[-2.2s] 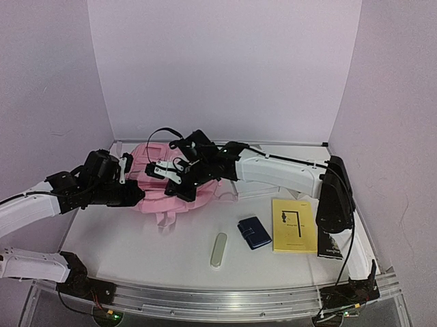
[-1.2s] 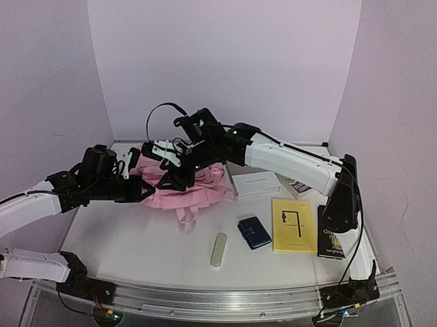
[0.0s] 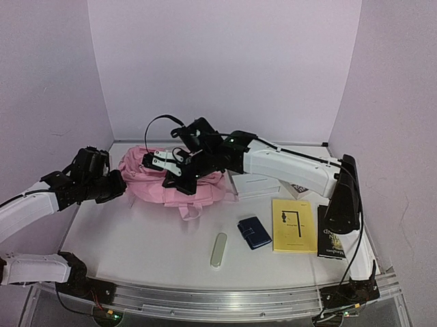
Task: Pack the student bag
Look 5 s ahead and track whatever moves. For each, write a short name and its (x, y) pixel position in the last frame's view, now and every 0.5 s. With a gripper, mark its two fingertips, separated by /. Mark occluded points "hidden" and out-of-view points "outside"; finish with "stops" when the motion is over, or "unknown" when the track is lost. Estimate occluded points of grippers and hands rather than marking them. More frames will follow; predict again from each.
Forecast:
pink backpack: (173, 177) (167, 178) (166, 181) stops
robot's left gripper: (123, 186)/(124, 185) (111, 186)/(112, 185) (96, 190)/(111, 177) (96, 188)/(114, 171) (118, 184)/(138, 172) (148, 177)/(169, 169) (177, 171)/(197, 164) (209, 178)/(227, 170) (222, 187)/(235, 180) (227, 186)/(230, 184) (231, 178)/(231, 178)
robot's right gripper: (166, 183)/(166, 183) (172, 179)/(172, 179) (168, 187)/(168, 187) (144, 218)/(153, 200) (181, 173)/(198, 159) (249, 152)/(267, 152) (259, 167)/(275, 168) (258, 175)/(271, 177) (256, 178)/(268, 180) (257, 179)/(269, 182) (259, 176)/(274, 182)

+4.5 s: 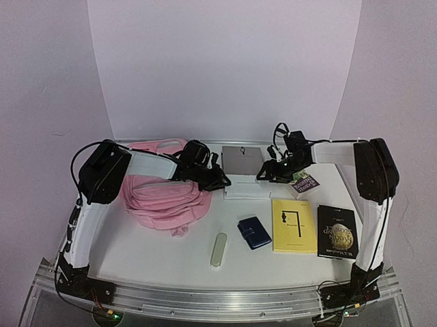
grey and white book: (245, 172) (249, 170) (246, 166) (240, 155) (242, 141) (244, 139) (256, 132) (249, 139) (243, 131) (240, 134) (242, 153)
robot's left gripper: (227, 186)/(231, 184) (231, 179)/(231, 179) (226, 163)/(226, 163) (213, 154)/(213, 154) (213, 140)/(213, 140) (214, 145)/(214, 138) (183, 144)/(196, 126) (157, 145)/(175, 130) (155, 143)/(173, 128) (155, 144)/(173, 134) (161, 159)/(174, 160)
robot's right gripper: (257, 179)/(268, 182) (259, 176)/(274, 183) (260, 168)/(272, 177) (262, 165)/(272, 177) (259, 139)/(259, 158) (254, 137)/(253, 143) (261, 137)/(264, 139) (260, 146)/(263, 140) (249, 133)/(250, 127) (252, 141)/(254, 135) (257, 174)/(259, 167)

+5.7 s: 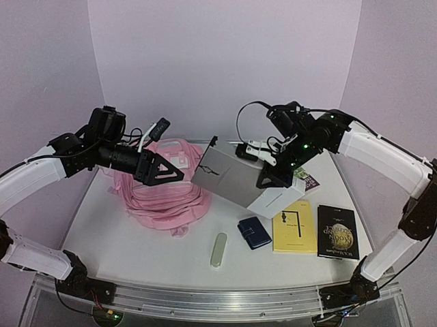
grey and white book: (246, 178) (243, 172) (238, 184) (235, 167) (223, 150) (212, 145) (203, 144) (186, 143) (163, 149) (139, 155) (127, 159)
robot's left gripper: (173, 171)/(183, 176) (166, 151)/(175, 148) (178, 175)/(183, 182) (158, 152)/(170, 142) (177, 153)/(182, 130) (180, 149)/(181, 135) (176, 147)/(178, 139) (164, 144)/(167, 138) (130, 145)/(135, 138) (109, 161)/(114, 153) (106, 164)/(111, 156)
robot's right gripper: (258, 185)/(260, 178) (255, 174)/(257, 167) (252, 202)/(252, 196) (248, 161)/(251, 154) (232, 151)/(234, 143) (218, 153)/(219, 146) (223, 174)/(227, 150) (242, 188)/(254, 158) (229, 155)/(246, 145) (202, 164)/(220, 160) (202, 171)/(219, 169)

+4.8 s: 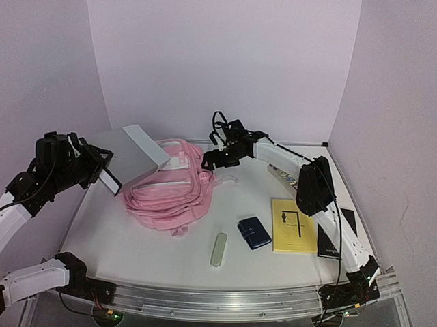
pink backpack: (165, 184) (166, 184) (178, 183) (185, 183) (184, 183) (193, 177) (207, 167) (197, 167) (187, 170) (186, 171) (193, 170)
grey and white book: (126, 158) (127, 161) (128, 163) (128, 165) (127, 165) (126, 169) (125, 175) (119, 181) (114, 186) (112, 186) (109, 185)
robot's left gripper: (106, 162)/(111, 154) (106, 165)/(111, 157) (107, 166)/(112, 157) (109, 168)/(114, 160) (106, 167)/(111, 159) (107, 172)/(112, 163) (108, 176)/(113, 168) (106, 189)/(110, 181) (94, 194)/(96, 184) (94, 194)/(97, 185) (92, 191)/(95, 182)
robot's right gripper: (203, 167)/(221, 164) (202, 173)/(213, 173) (219, 172)/(219, 172) (222, 173)/(233, 177) (215, 149)/(230, 151) (224, 162)/(224, 162) (249, 156)/(256, 160) (227, 156)/(244, 154) (208, 168)/(223, 157) (209, 181)/(223, 170) (220, 189)/(233, 180)

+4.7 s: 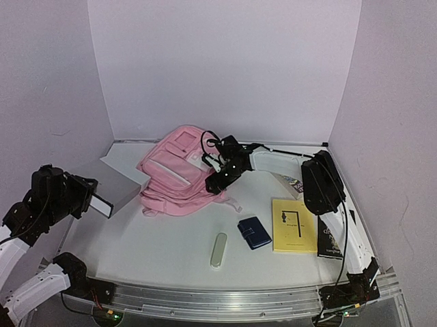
pink backpack: (186, 171) (199, 169) (207, 168) (207, 168) stops
grey and white book: (111, 185) (110, 185) (110, 184) (108, 184) (109, 185) (110, 186) (119, 184) (135, 182) (155, 183) (169, 177) (187, 166)
robot's left gripper: (93, 191)/(96, 182) (93, 192)/(97, 183) (92, 190)/(96, 180) (90, 191)/(93, 181) (91, 191)/(94, 182) (93, 193)/(96, 184) (101, 193)/(104, 184) (112, 189)/(115, 181) (134, 189)/(136, 181) (152, 181)/(153, 174) (167, 171)/(168, 164)
robot's right gripper: (210, 191)/(223, 180) (233, 186)/(246, 177) (198, 181)/(207, 172) (185, 193)/(191, 186) (194, 204)/(199, 196) (193, 199)/(196, 195) (192, 187)/(192, 187) (192, 160)/(192, 160) (192, 145)/(192, 145) (188, 150)/(188, 150) (185, 152)/(185, 152)

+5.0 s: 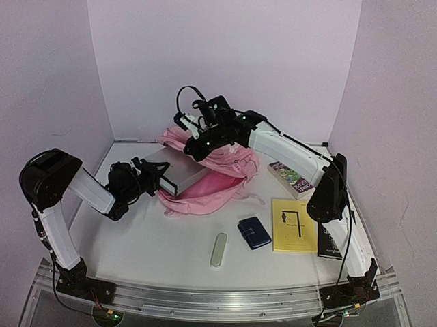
grey and white book: (187, 166) (197, 161) (201, 160) (207, 159) (212, 158) (208, 164) (208, 165) (209, 163) hidden hidden hidden
robot's left gripper: (167, 171)/(168, 164) (178, 168)/(179, 159) (175, 173)/(181, 154) (179, 174)/(182, 165) (189, 168)/(192, 159) (178, 179)/(186, 159) (188, 184)/(191, 177) (174, 178)/(183, 162) (142, 192)/(157, 171) (141, 187)/(159, 170) (140, 186)/(160, 171)
robot's right gripper: (185, 152)/(185, 152) (185, 153)/(185, 153) (185, 153)/(185, 153) (185, 152)/(185, 152) (184, 153)/(184, 153) (188, 150)/(188, 150) (188, 150)/(188, 150) (189, 154)/(189, 154) (189, 183)/(195, 179) (214, 170)/(231, 160) (270, 173)/(285, 164)

